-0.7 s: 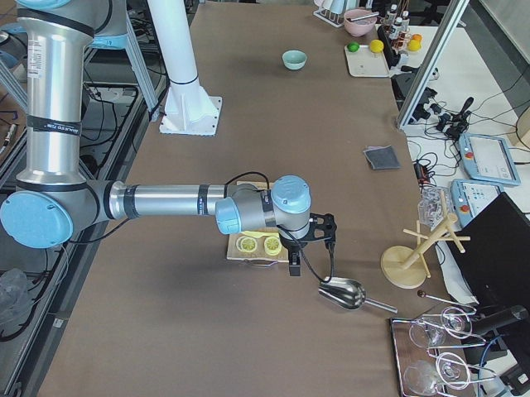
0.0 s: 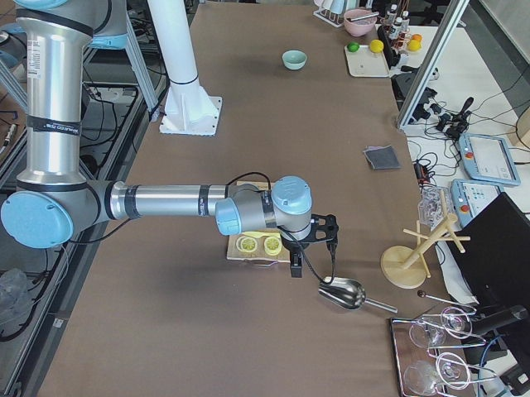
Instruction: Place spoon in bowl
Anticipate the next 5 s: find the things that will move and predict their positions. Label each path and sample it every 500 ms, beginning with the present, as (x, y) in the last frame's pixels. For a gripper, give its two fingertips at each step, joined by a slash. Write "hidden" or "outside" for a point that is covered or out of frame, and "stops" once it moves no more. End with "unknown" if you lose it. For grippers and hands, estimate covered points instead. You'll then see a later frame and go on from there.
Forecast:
pale green bowl: (294, 60) (294, 60) (294, 60) (294, 60) (294, 60) (294, 60) (294, 60) (294, 60) (297, 66) (295, 78) (285, 97)
left gripper: outside outside outside outside (306, 27)/(307, 25) (301, 44)/(301, 42) (298, 54)/(298, 52) (297, 56)/(297, 54) (299, 61)/(299, 60) (296, 73)/(296, 71) (285, 91)/(285, 90)
right gripper: (296, 277)/(296, 269) (298, 274)/(297, 266) (299, 271)/(298, 263) (301, 257)/(300, 250) (302, 243)/(302, 237) (298, 232)/(297, 226) (295, 226)/(294, 221) (293, 226)/(293, 220) (291, 217)/(291, 211) (287, 210)/(287, 204) (281, 207)/(281, 201)

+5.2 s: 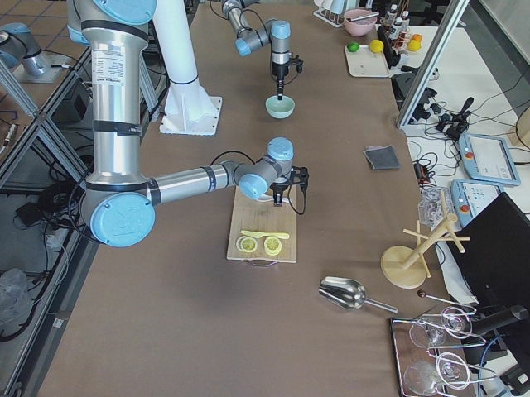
white spoon: (270, 198) (278, 181) (285, 161) (290, 121) hidden hidden hidden (280, 115) stops
left gripper: (280, 100)/(280, 98) (274, 103)/(274, 101) (269, 103)/(269, 101) (282, 63)/(282, 60) (287, 52)/(287, 49) (291, 42)/(292, 40) (295, 31)/(296, 29) (295, 27)/(296, 25) (295, 22)/(296, 20) (296, 19)/(297, 17) (298, 17)/(298, 14)
right gripper: (277, 206)/(277, 200) (285, 186)/(285, 182) (292, 165)/(292, 162) (293, 125)/(293, 122) (293, 131)/(293, 128) (293, 140)/(293, 135) (300, 166)/(300, 161) (304, 218)/(304, 211) (307, 241)/(307, 233) (309, 250)/(309, 243) (309, 253)/(309, 245)

